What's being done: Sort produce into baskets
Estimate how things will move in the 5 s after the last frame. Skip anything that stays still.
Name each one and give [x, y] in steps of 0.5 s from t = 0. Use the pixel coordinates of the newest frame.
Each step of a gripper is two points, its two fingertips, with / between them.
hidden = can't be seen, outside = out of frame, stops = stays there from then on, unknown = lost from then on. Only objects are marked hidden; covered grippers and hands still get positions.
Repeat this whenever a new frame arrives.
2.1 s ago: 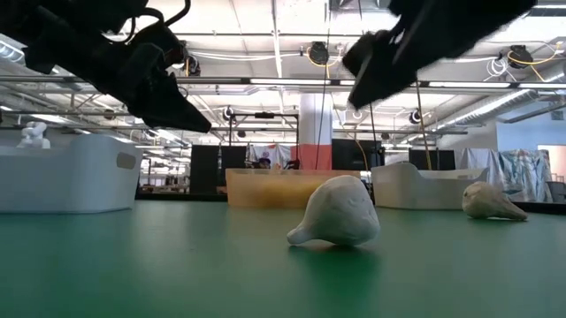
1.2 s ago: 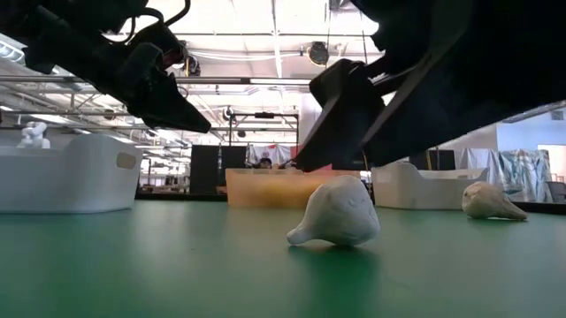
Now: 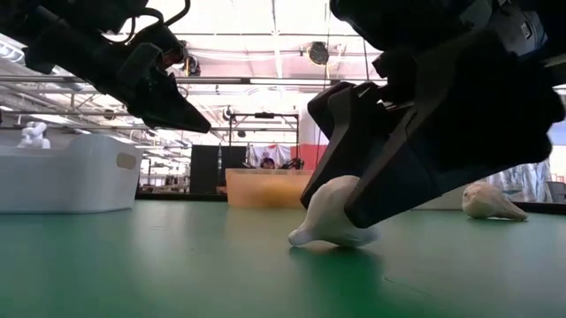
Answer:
white garlic bulb: [339, 213] [295, 99] [295, 94] [355, 131] [394, 148] [424, 160] [432, 165] hidden hidden hidden hidden
robot's left gripper: [209, 128]/[209, 126] [209, 129]/[209, 126] [208, 130]/[208, 127] [205, 134]/[206, 132] [204, 135]/[205, 132] [259, 147]/[261, 147] [292, 140]/[295, 140] [287, 148]/[292, 151] [259, 131]/[265, 135] [230, 89]/[231, 87] [226, 82]/[226, 79]
robot's right gripper: [348, 215]/[308, 208] [294, 95]/[275, 105] [291, 89]/[286, 93] [355, 135]/[353, 136] [396, 151]/[396, 152] [427, 160]/[430, 161] [427, 171]/[433, 170] [433, 164]/[442, 163] [415, 136]/[421, 139] [432, 102]/[430, 107] [474, 154]/[461, 154]

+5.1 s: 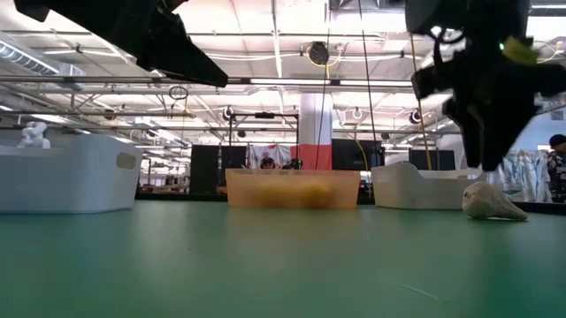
beige garlic bulb: [491, 202] [491, 202] [491, 202] [477, 188] [417, 136] [405, 132] [415, 147] [419, 163] hidden hidden hidden
robot's left gripper: [226, 82]/[226, 78] [228, 79]/[228, 74] [228, 79]/[228, 74] [228, 79]/[228, 74] [229, 80]/[229, 75] [225, 87]/[224, 83] [225, 88]/[224, 84] [224, 88]/[224, 84] [224, 88]/[223, 84] [204, 47]/[198, 35] [173, 24]/[163, 9]
robot's right gripper: [487, 171]/[473, 168] [483, 200]/[467, 194] [481, 216]/[469, 209] [477, 208]/[470, 206] [383, 124]/[382, 124] [394, 135]/[399, 133] [405, 154]/[412, 151] [414, 175]/[423, 171] [416, 175]/[429, 169] [399, 139]/[414, 138] [394, 79]/[409, 86]

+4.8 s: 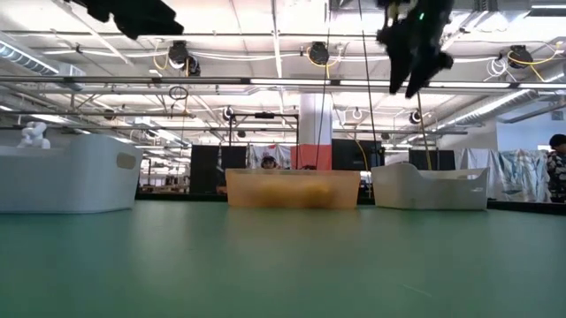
robot's left gripper: [185, 30]/[176, 16] [153, 28]/[141, 10] [142, 27]/[134, 8] [149, 49]/[142, 31] [151, 58]/[143, 39] [152, 63]/[142, 43] [150, 84]/[144, 73] [146, 90]/[142, 85] [144, 90]/[143, 89] stops
robot's right gripper: [392, 99]/[406, 103] [393, 84]/[404, 97] [381, 55]/[378, 71] [397, 84]/[396, 85] [408, 88]/[408, 88] [419, 124]/[419, 124] [426, 131]/[426, 131] [427, 122]/[427, 122] stops

